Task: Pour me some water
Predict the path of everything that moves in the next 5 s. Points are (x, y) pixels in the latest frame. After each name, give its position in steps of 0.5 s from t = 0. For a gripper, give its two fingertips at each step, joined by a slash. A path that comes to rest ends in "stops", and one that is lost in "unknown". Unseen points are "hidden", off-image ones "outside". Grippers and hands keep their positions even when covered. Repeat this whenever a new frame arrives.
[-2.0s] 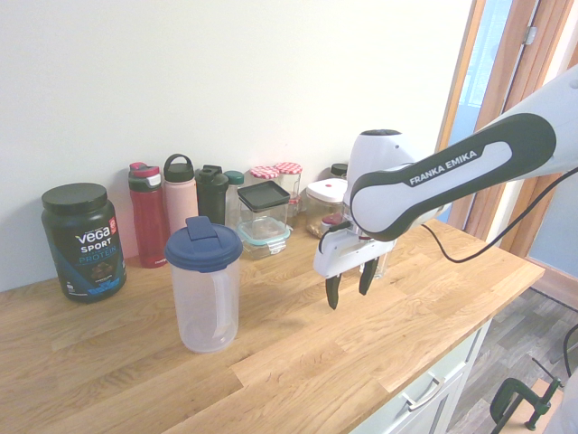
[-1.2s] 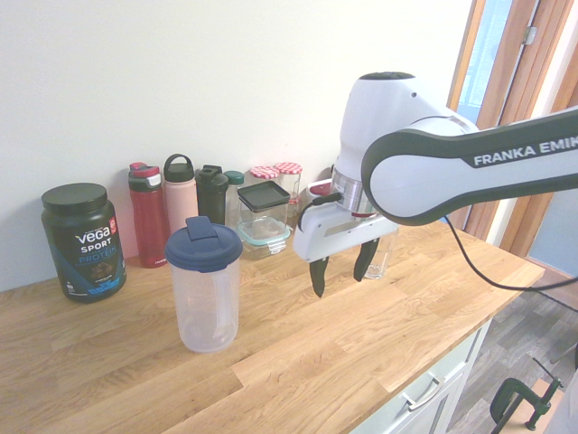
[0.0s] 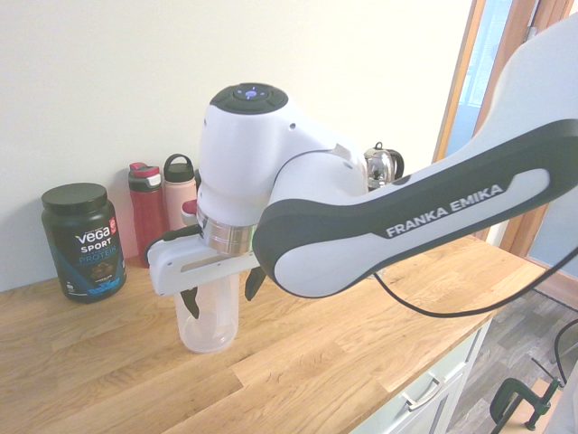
clear pitcher with blue lid: (205, 285) (205, 285) (205, 285) (212, 284) (240, 277) (327, 254) (405, 236) (427, 228) (431, 219) (428, 212) (420, 211)
robot gripper: (196, 318)/(248, 301) (197, 316)/(242, 301) (205, 312)/(233, 304) (221, 305)/(235, 300) (256, 289)/(269, 283) (354, 258)/(359, 253) (438, 235)/(435, 230) (461, 227)/(457, 222) (461, 211)/(457, 208) (455, 200)/(451, 196) (444, 196)/(440, 193)

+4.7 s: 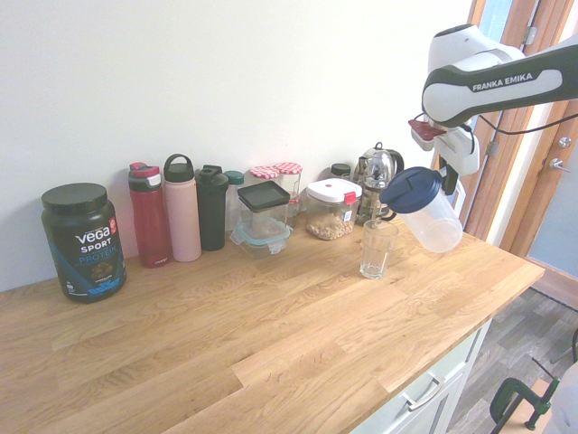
clear pitcher with blue lid: (423, 209) (418, 213) (424, 207) (430, 201) (431, 196) (431, 191) (433, 193) (444, 200) (372, 213) (293, 226) (243, 250)
robot gripper: (449, 194)/(444, 191) (440, 198)/(436, 194) (448, 194)/(444, 191) (457, 191)/(453, 187) (457, 190)/(456, 187) (450, 191)/(454, 188) (448, 195)/(454, 194) (461, 202)/(468, 201) (388, 219)/(397, 216) (310, 236)/(320, 232) (258, 263)/(269, 259)

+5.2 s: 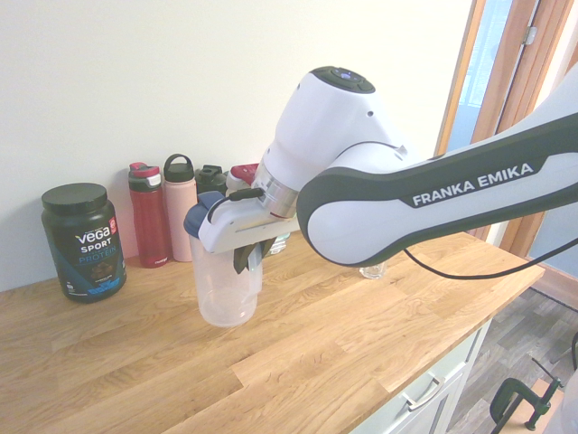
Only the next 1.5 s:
clear pitcher with blue lid: (223, 259) (221, 267) (223, 277) (223, 277)
robot gripper: (238, 274)/(250, 269) (235, 282)/(248, 278) (236, 292)/(248, 288) (233, 295)/(251, 288)

